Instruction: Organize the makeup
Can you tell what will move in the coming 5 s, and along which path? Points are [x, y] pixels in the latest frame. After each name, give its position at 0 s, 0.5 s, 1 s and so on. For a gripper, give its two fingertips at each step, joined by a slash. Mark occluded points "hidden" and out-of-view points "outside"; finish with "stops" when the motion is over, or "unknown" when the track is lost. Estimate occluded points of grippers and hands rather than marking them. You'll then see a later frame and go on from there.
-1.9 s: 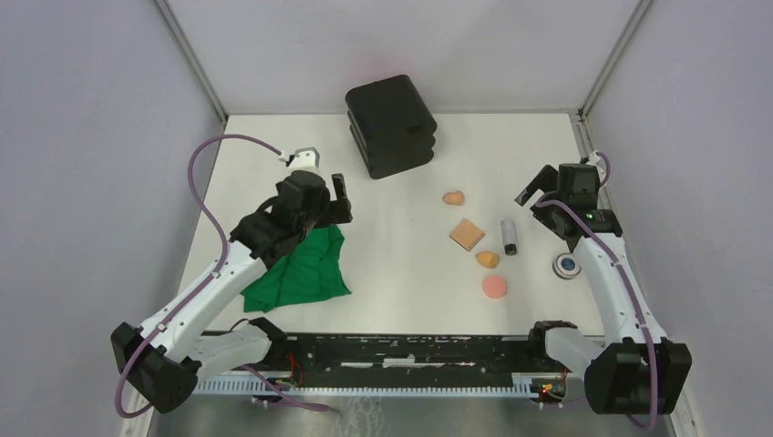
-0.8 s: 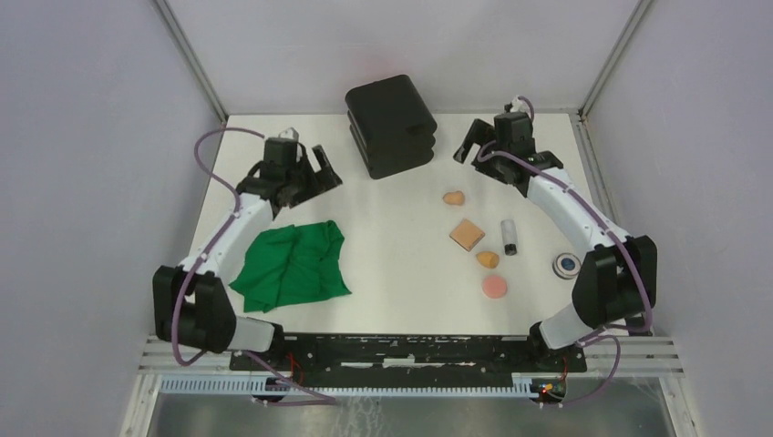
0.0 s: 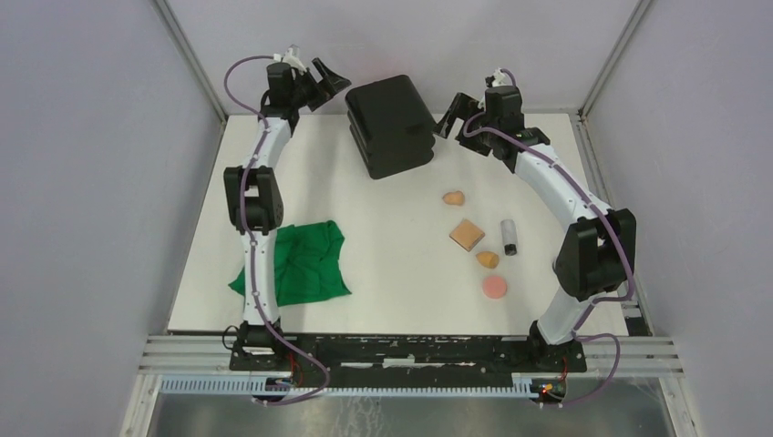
black organizer with pink drawers: [390, 126] [393, 127] [406, 145] [427, 164] [423, 164] [376, 163] [368, 162] [365, 162] [368, 169] [372, 179] [375, 182]
peach gourd-shaped makeup sponge: [454, 198] [454, 198] [454, 198] [481, 199] [493, 199] [493, 199] [493, 199] hidden hidden [493, 199] hidden
robot's left gripper: [334, 94]/[351, 82] [356, 94]/[369, 86] [362, 130]/[374, 122] [374, 155]/[388, 156] [360, 167]/[379, 163] [328, 170]/[353, 163] [299, 141]/[324, 126] [316, 125]/[338, 114] [326, 143]/[345, 136] [332, 190]/[352, 185] [353, 201]/[376, 201]
robot's right gripper: [435, 130]/[462, 142] [431, 140]/[457, 151] [436, 152]/[461, 166] [465, 149]/[487, 166] [440, 134]/[459, 148] [382, 109]/[399, 121] [454, 145]/[483, 156] [411, 203]/[437, 209] [388, 189]/[407, 197] [409, 170]/[425, 180] [449, 179]/[473, 186]

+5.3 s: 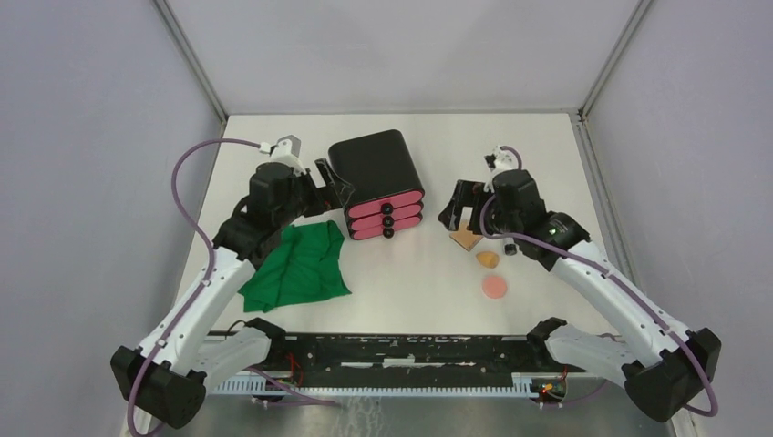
black organizer with pink drawers: [377, 182] [380, 180] [388, 174] [388, 174] [388, 174] [390, 175] stops
robot's left gripper: [322, 195]/[352, 187] [343, 208]/[370, 200] [359, 195]/[384, 187] [338, 186]/[364, 178] [330, 204]/[358, 195] [329, 207]/[357, 197] [330, 209]/[358, 199] [325, 207]/[355, 199] [318, 213]/[348, 207] [316, 218]/[347, 212] [314, 218]/[345, 213]
robot's right gripper: [441, 216]/[473, 218] [425, 231]/[458, 229] [412, 212]/[442, 207] [396, 206]/[418, 202] [399, 200]/[409, 198] [415, 225]/[426, 222] [415, 235]/[442, 229] [453, 220]/[488, 216] [489, 205]/[515, 213] [481, 192]/[500, 198] [485, 188]/[508, 197]

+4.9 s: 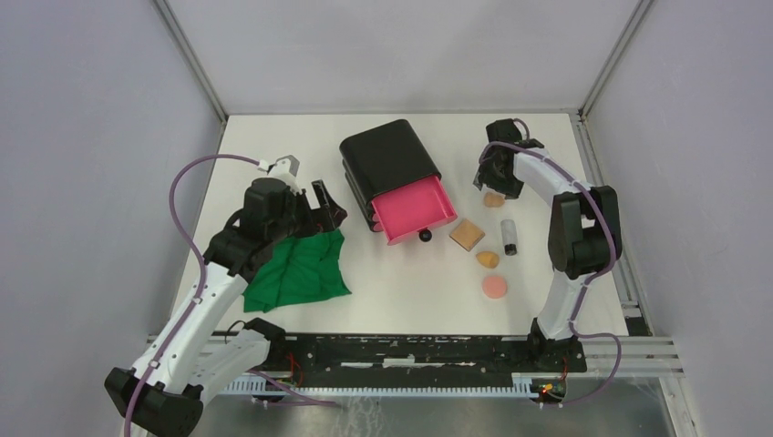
peach gourd-shaped makeup sponge: [493, 199] [493, 199] [492, 201] [488, 192] [466, 183] [429, 212] [429, 215] [435, 214] [442, 214] stops
orange teardrop makeup sponge: [487, 258] [487, 258] [487, 258] [487, 258] [487, 258] [487, 258] [487, 258] [487, 258] [488, 257] [480, 236] [440, 200]
robot's right gripper: [483, 188]/[506, 196] [480, 194]/[505, 205] [488, 198]/[501, 203] [486, 191]/[494, 195] [452, 175]/[462, 177] [411, 203]/[435, 203] [472, 177]/[500, 183] [486, 250]/[513, 259] [479, 256]/[495, 261] [491, 237]/[499, 240] [423, 199]/[433, 199]

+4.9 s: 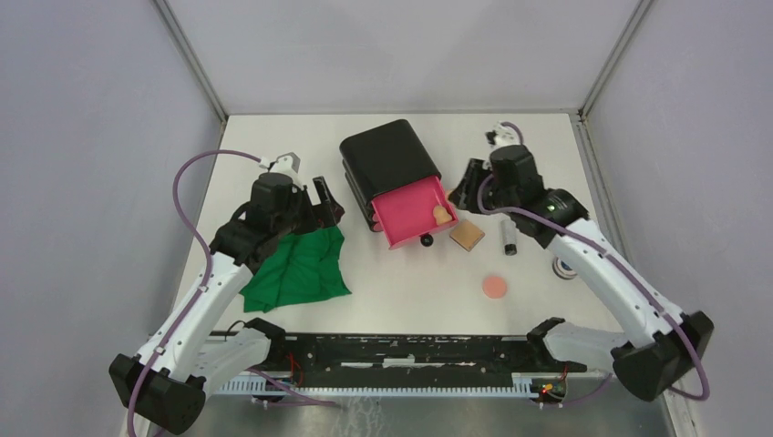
black organizer with pink drawers: [395, 182] [395, 182] [395, 182] [395, 182] [395, 182] [392, 178] [390, 174] [388, 171] stops
peach gourd-shaped makeup sponge: [442, 214] [442, 216] [443, 217] [443, 218] [443, 216] [438, 205] [433, 192] hidden hidden hidden hidden
orange teardrop makeup sponge: [455, 196] [397, 214] [399, 236] [399, 238] [400, 235] [396, 228] [390, 215] [383, 194] stops
robot's left gripper: [310, 217]/[342, 210] [309, 219]/[341, 212] [321, 213]/[352, 206] [331, 194]/[361, 186] [329, 193]/[359, 185] [327, 193]/[357, 184] [324, 194]/[354, 185] [317, 196]/[348, 187] [316, 200]/[348, 191] stops
robot's right gripper: [450, 196]/[460, 198] [397, 199]/[423, 198] [446, 232]/[471, 227] [429, 260]/[449, 252] [424, 249]/[440, 244] [417, 232]/[433, 226] [414, 221]/[430, 216] [401, 197]/[418, 192] [398, 195]/[415, 190] [405, 196]/[429, 189] [399, 198]/[415, 193]

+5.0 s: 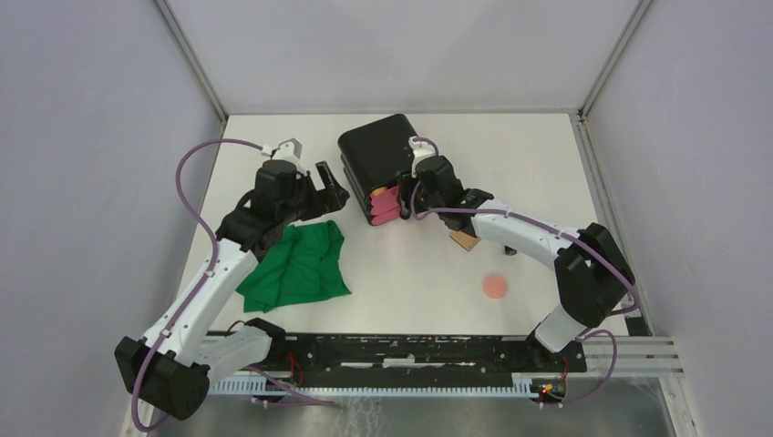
orange teardrop makeup sponge: [380, 190] [386, 198] [389, 202] [389, 202] hidden [407, 190] [404, 191] [402, 190] hidden hidden hidden
robot's right gripper: [399, 198]/[415, 193] [410, 208]/[420, 204] [420, 209]/[440, 202] [382, 199]/[387, 195] [379, 202]/[384, 200] [406, 181]/[413, 179] [420, 209]/[435, 204] [407, 211]/[420, 207] [394, 190]/[406, 187] [404, 199]/[422, 194] [397, 205]/[416, 200]

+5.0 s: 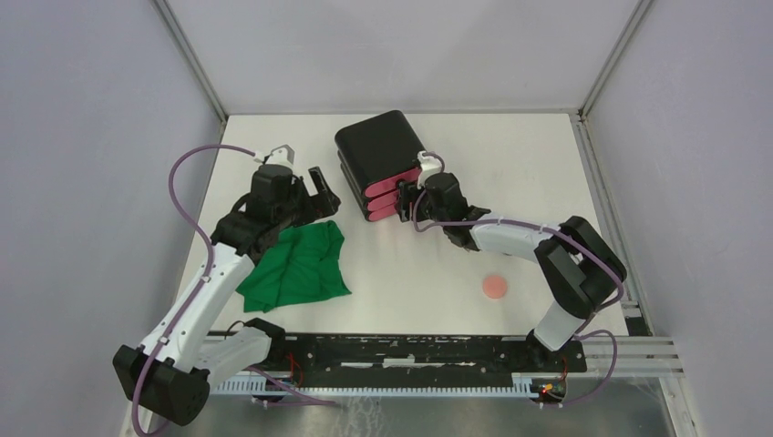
small clear bottle with black cap: hidden [508, 237] hidden [508, 237] hidden [508, 237] [505, 234] [499, 213] [460, 199] [427, 198] [421, 213]
robot's left gripper: [306, 210]/[338, 200] [302, 211]/[334, 200] [302, 211]/[334, 200] [305, 210]/[337, 199] [307, 209]/[339, 199] [340, 209]/[372, 207] [340, 211]/[373, 209] [339, 210]/[372, 209] [334, 208]/[367, 205] [330, 208]/[363, 205] [340, 198]/[373, 195]
robot's right gripper: [396, 205]/[415, 199] [397, 200]/[405, 198] [408, 213]/[417, 211] [416, 228]/[430, 225] [449, 222]/[477, 218] [506, 227]/[531, 235] [499, 237]/[512, 241] [493, 216]/[504, 220] [442, 200]/[452, 207] [414, 188]/[427, 199] [423, 185]/[437, 191]

